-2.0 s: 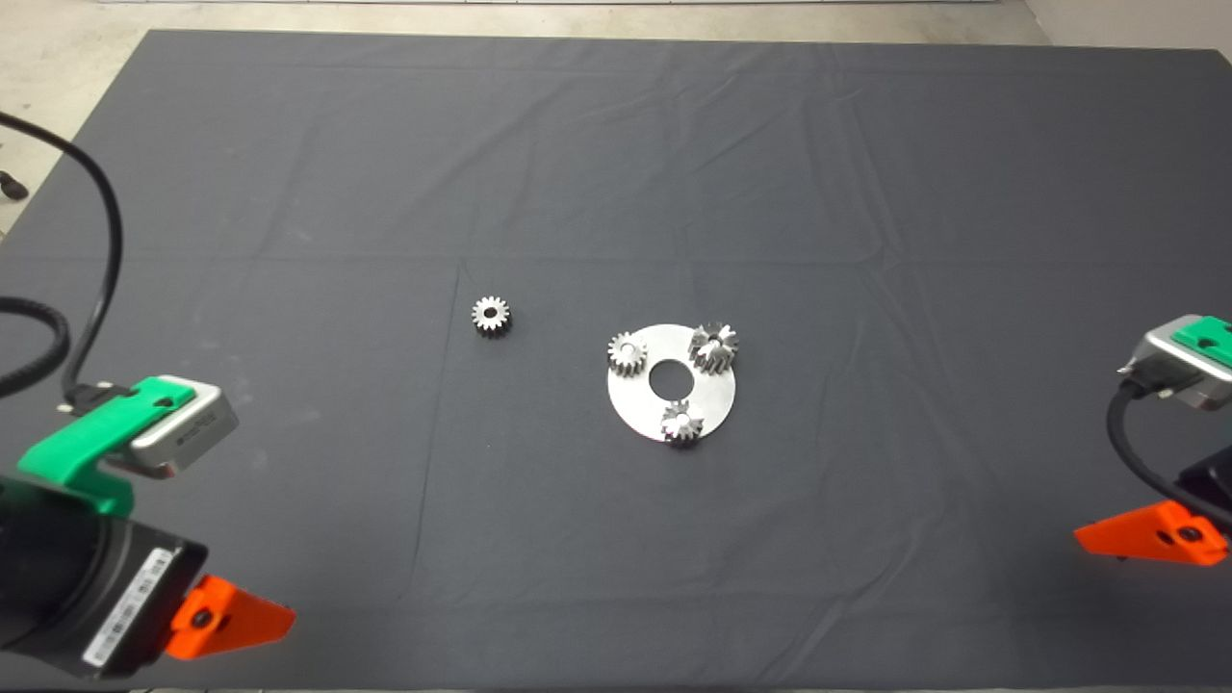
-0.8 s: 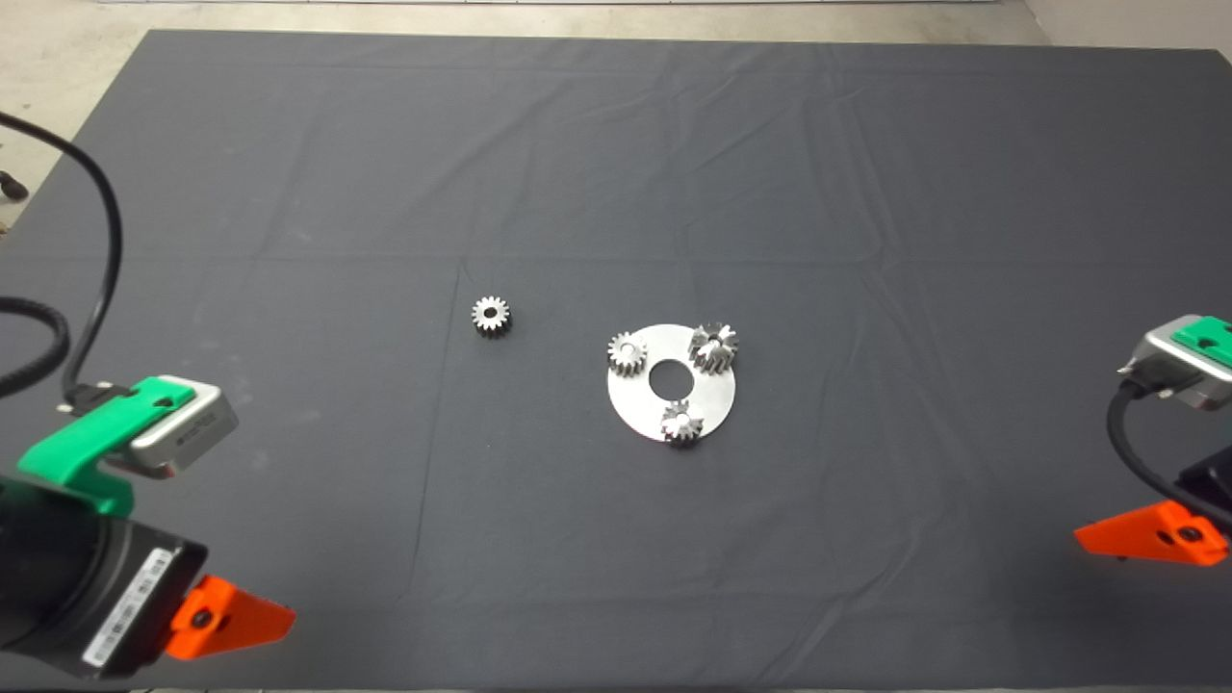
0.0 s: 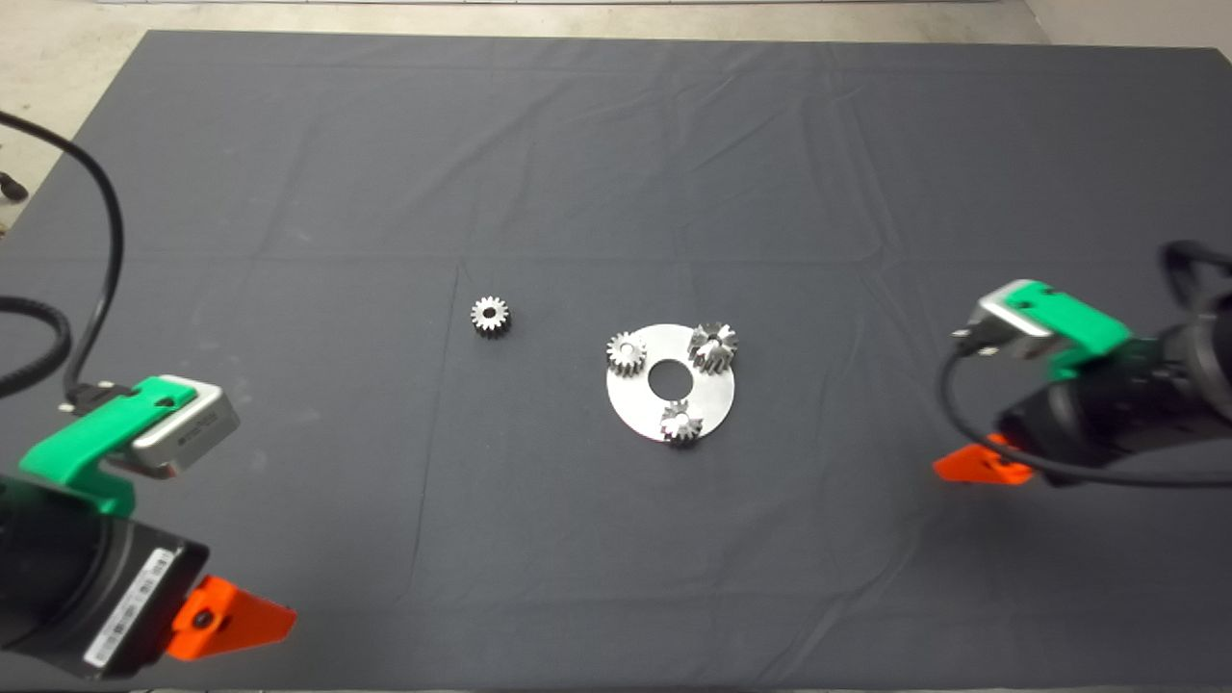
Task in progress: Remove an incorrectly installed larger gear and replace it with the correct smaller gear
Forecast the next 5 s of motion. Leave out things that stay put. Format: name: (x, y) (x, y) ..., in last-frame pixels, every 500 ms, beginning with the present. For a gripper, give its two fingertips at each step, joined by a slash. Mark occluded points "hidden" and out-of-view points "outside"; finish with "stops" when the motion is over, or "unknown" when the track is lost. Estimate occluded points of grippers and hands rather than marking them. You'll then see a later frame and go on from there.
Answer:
robot's right gripper: (941, 466)/(1024, 414) (786, 394)/(860, 347) (712, 375)/(782, 335) (684, 365)/(751, 331) (683, 356)/(743, 327) (686, 360)/(738, 333) (690, 359)/(735, 334) (692, 357)/(731, 336) (693, 356)/(726, 338) (693, 356)/(725, 339) (694, 339)/(725, 321)

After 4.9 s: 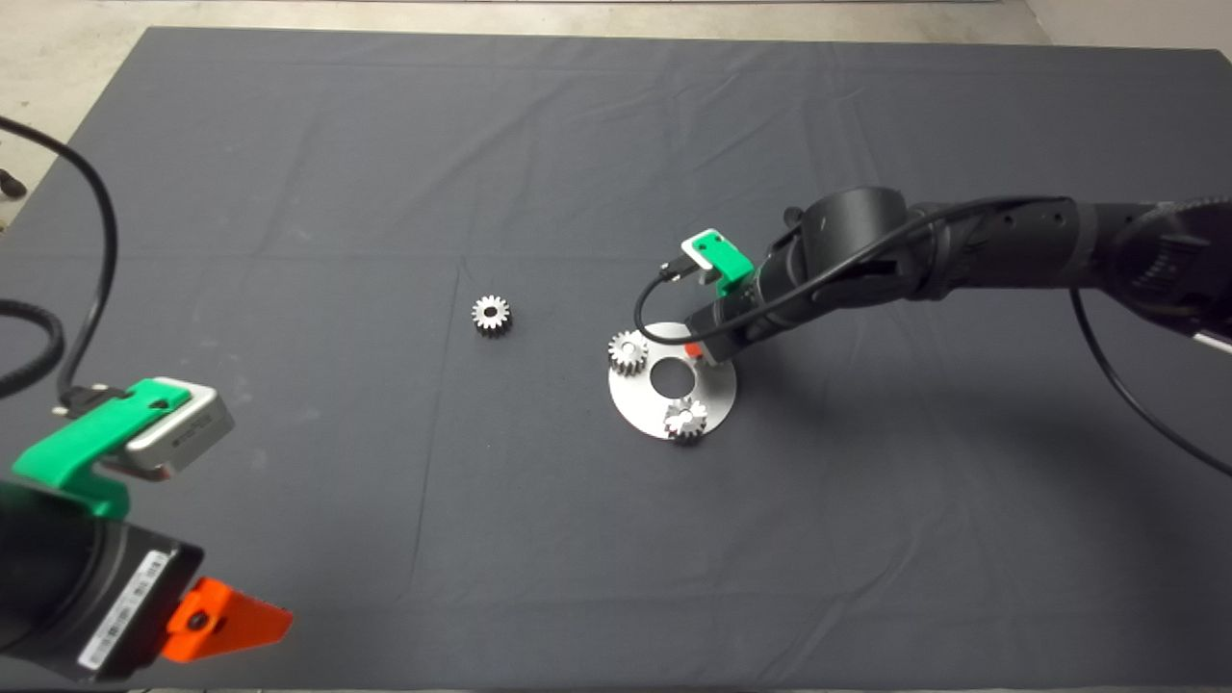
large steel bevel gear: hidden (718, 291) (854, 325) (881, 372) (875, 391) (875, 395) (876, 398) stops
robot's left gripper: (151, 581)/(277, 621) (142, 585)/(270, 620) (151, 583)/(277, 620) (155, 583)/(280, 619) (152, 584)/(278, 619) (153, 584)/(278, 619) (153, 583)/(279, 619) (153, 583)/(279, 619) (152, 583)/(278, 619) (190, 514)/(307, 550) (337, 426)/(431, 449)
robot's right gripper: (694, 348)/(725, 331) (699, 295)/(732, 275) (836, 319)/(873, 299) (864, 392)/(902, 376) (863, 378)/(904, 367) (863, 387)/(903, 377) (863, 393)/(903, 384) (855, 390)/(898, 380) (849, 383)/(900, 370) (947, 338)/(1020, 315) (1124, 359)/(1224, 322)

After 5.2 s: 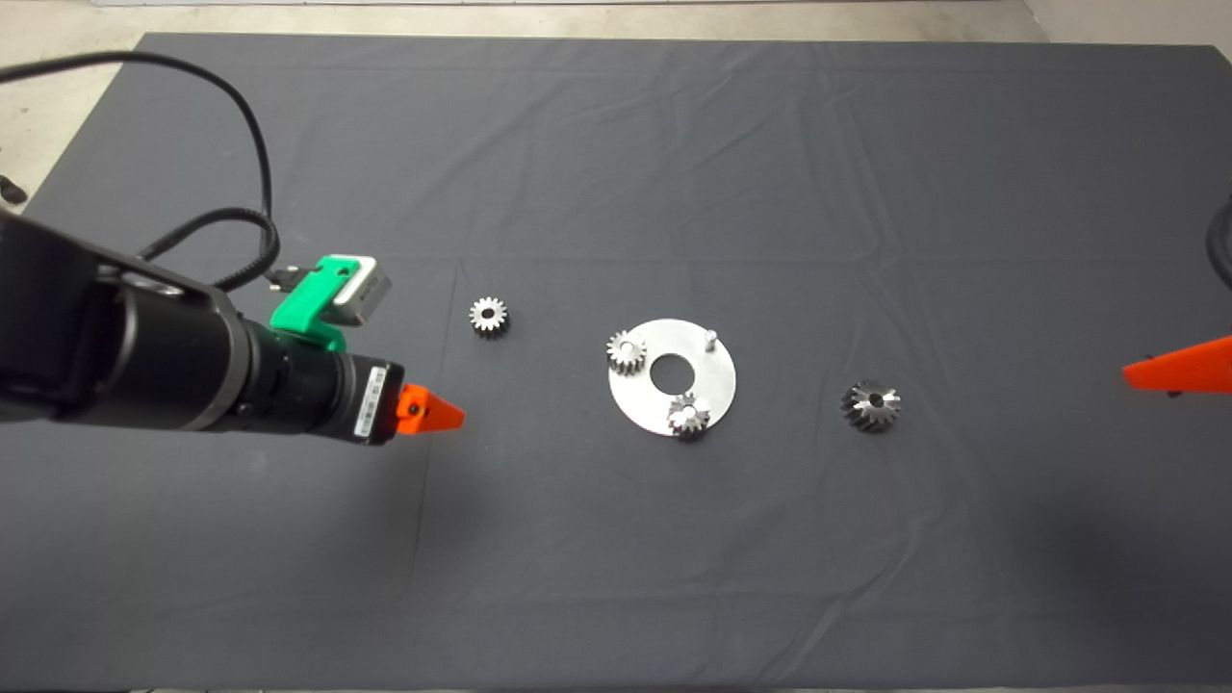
robot's left gripper: (357, 404)/(452, 418) (392, 393)/(484, 403) (422, 415)/(506, 423) (425, 384)/(502, 387) (429, 326)/(508, 331) (431, 304)/(511, 313) (452, 304)/(529, 315) (440, 304)/(517, 315) (455, 297)/(527, 309) (444, 303)/(509, 313) (445, 304)/(502, 313)
robot's right gripper: (1141, 374)/outside (1135, 382)/outside (1127, 382)/(1225, 335) (1114, 385)/(1210, 333) (1091, 386)/(1183, 329) stops

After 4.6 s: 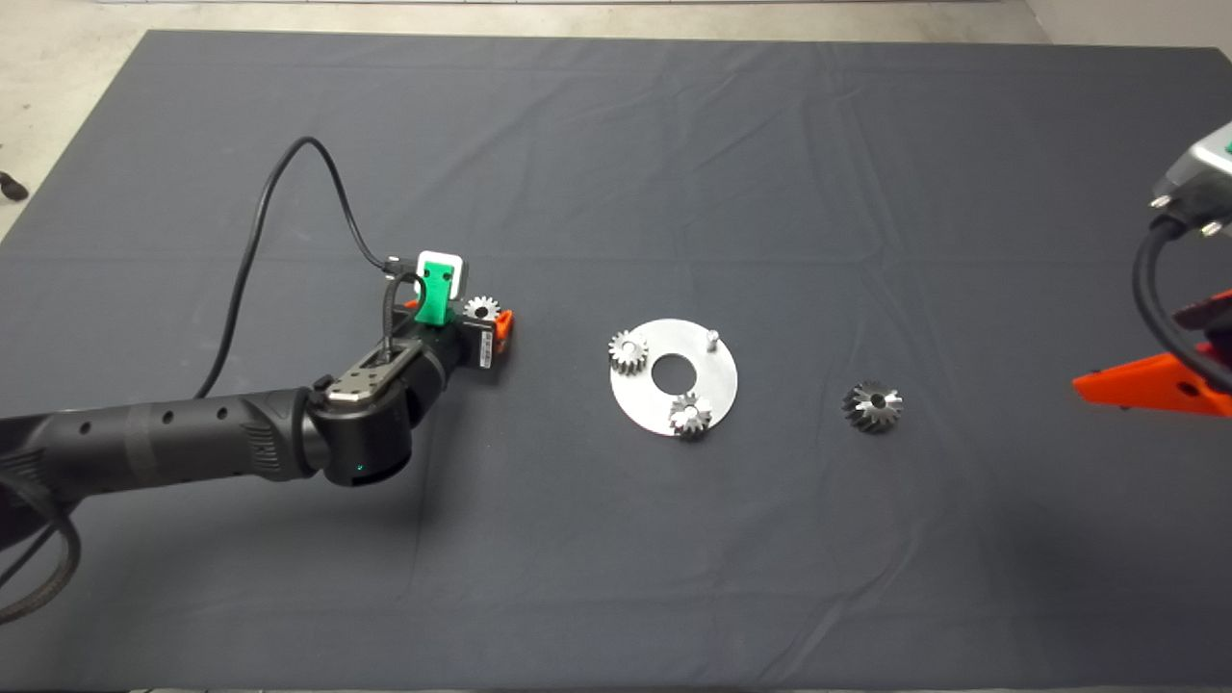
small silver gear: (481, 314) (479, 312) (479, 312) (479, 312) (479, 312) (481, 313) (483, 314) (485, 314) (491, 310) (494, 322) (527, 330)
robot's left gripper: (440, 303)/(504, 313) (448, 304)/(504, 314) (457, 306)/(506, 315) (459, 306)/(505, 315) (462, 306)/(507, 315) (464, 315)/(505, 323) (478, 316)/(511, 322) (481, 316)/(509, 322) (485, 314)/(511, 319) (494, 323)/(517, 330) (492, 304)/(517, 312)
robot's right gripper: (1093, 385)/(1185, 327) (1092, 385)/(1185, 327) (1093, 384)/(1186, 327) (1096, 378)/(1191, 320) (1103, 368)/(1199, 309) (1103, 367)/(1200, 309) (1103, 367)/(1200, 309) (1103, 366)/(1200, 308) (1105, 366)/(1202, 309) (1137, 368)/outside (1126, 376)/(1226, 324)

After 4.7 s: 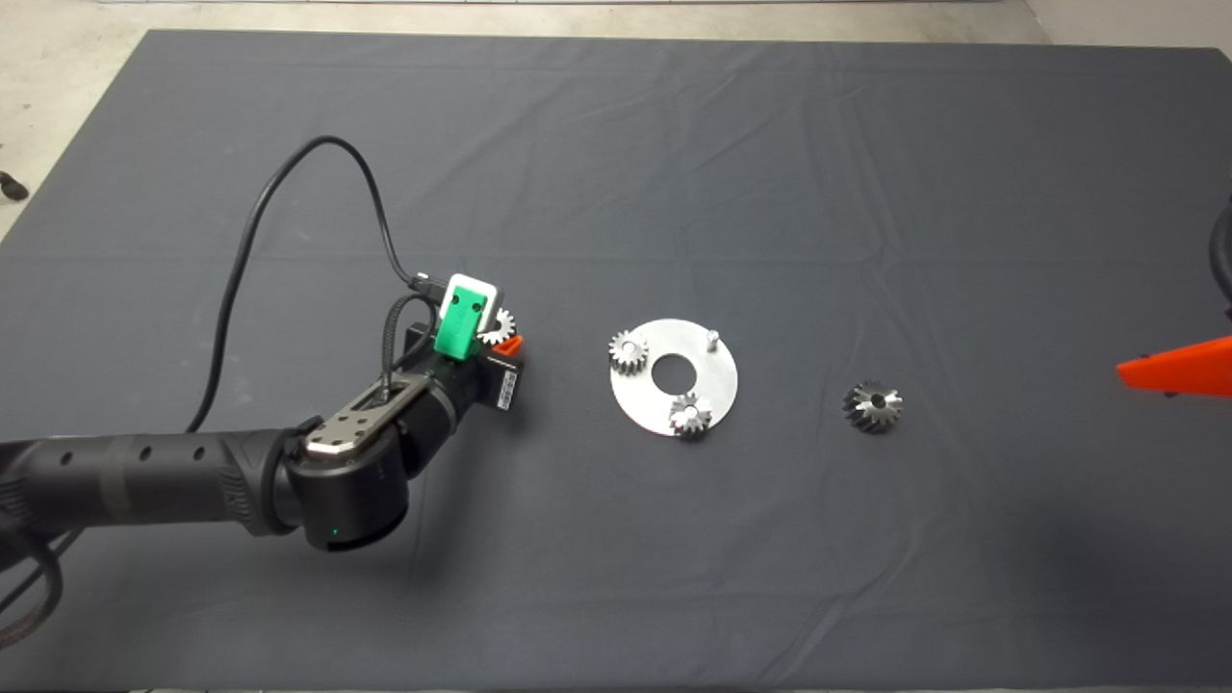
small silver gear: (495, 327) (555, 333) (615, 338) (665, 332) (708, 326) (738, 321) (739, 321) (734, 323) (728, 325) stops
robot's left gripper: (488, 327)/(512, 335) (522, 304)/(549, 313) (588, 327)/(616, 339) (649, 330)/(676, 341) (684, 319)/(710, 330) (722, 312)/(747, 323) (725, 307)/(749, 317) (725, 303)/(748, 313) (721, 317)/(744, 327) stops
robot's right gripper: (1137, 370)/outside (1092, 385)/(1185, 324) (1092, 387)/(1185, 325) (1092, 388)/(1185, 326) (1094, 388)/(1187, 327) stops

